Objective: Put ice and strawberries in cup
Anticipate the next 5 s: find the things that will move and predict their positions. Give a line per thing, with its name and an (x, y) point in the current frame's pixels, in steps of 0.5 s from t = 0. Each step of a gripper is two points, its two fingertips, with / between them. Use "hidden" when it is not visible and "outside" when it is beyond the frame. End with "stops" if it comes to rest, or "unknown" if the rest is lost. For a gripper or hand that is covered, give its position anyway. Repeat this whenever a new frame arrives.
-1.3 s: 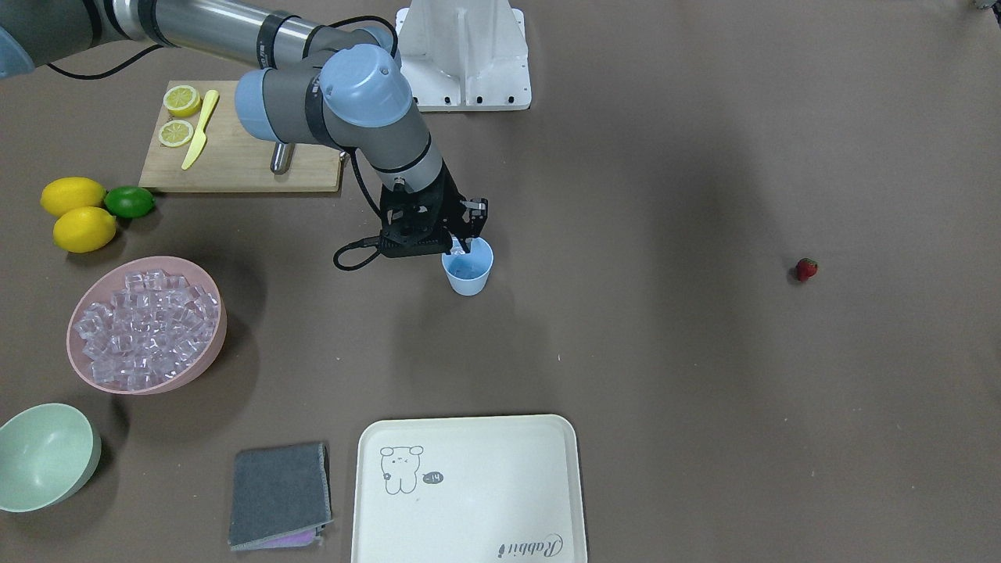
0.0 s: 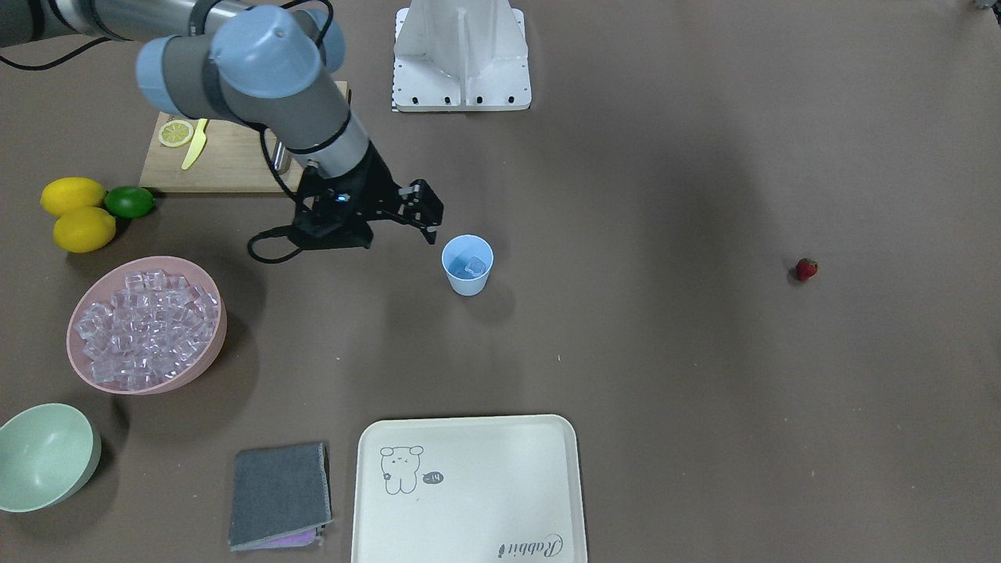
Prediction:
red strawberry: (806, 269) (806, 269) (806, 269) (806, 269) (803, 269) (796, 268) (790, 268) (748, 263) (624, 249) (506, 237) (470, 254)
left gripper: (368, 244)/(433, 242) (283, 240)/(349, 235) (250, 245)/(316, 241) (223, 252)/(289, 249) (206, 257)/(272, 254) (205, 257)/(271, 254) (204, 258)/(270, 255) (202, 259)/(268, 256) (199, 261)/(265, 259) stops
right gripper: outside (959, 257)/(999, 272) (903, 258)/(949, 274) (840, 259)/(891, 276) (798, 261)/(847, 277) (789, 264)/(828, 278) (780, 268)/(809, 278) (737, 267)/(759, 274) (612, 253)/(635, 260) (494, 242)/(517, 248) (458, 259)/(482, 263)

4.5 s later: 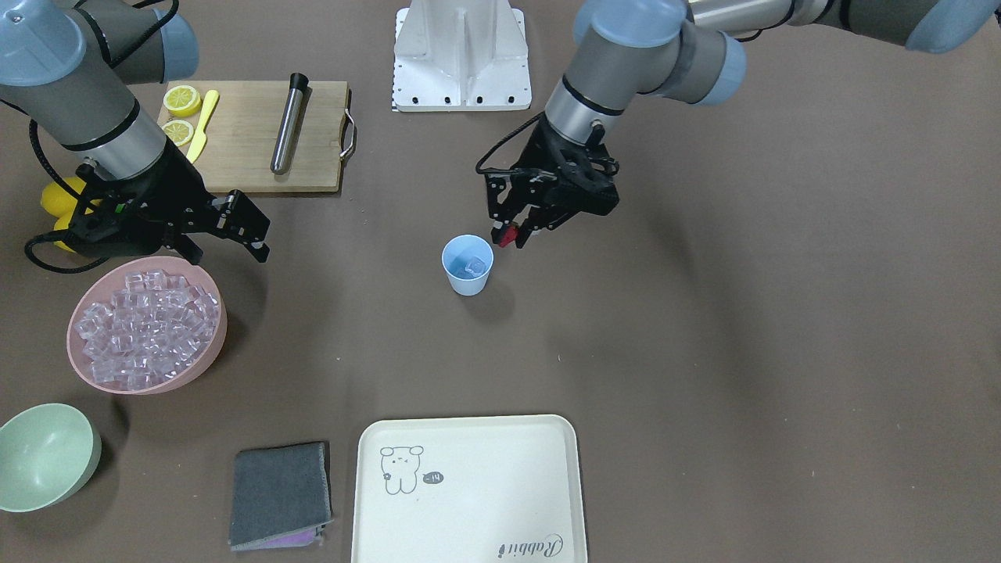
red strawberry: (508, 236) (472, 253) (469, 262) (470, 269) stops
left gripper: (195, 263)/(263, 261) (193, 264)/(260, 263) (192, 264)/(260, 263) (192, 264)/(260, 263) (143, 267)/(205, 266) (66, 270)/(121, 271) (0, 274)/(48, 275) outside outside outside outside
right gripper: (496, 241)/(519, 247) (461, 258)/(484, 262) (452, 258)/(487, 263) (447, 256)/(495, 262) (509, 272)/(566, 280) (606, 297)/(672, 308) (690, 319)/(763, 333) outside outside outside outside

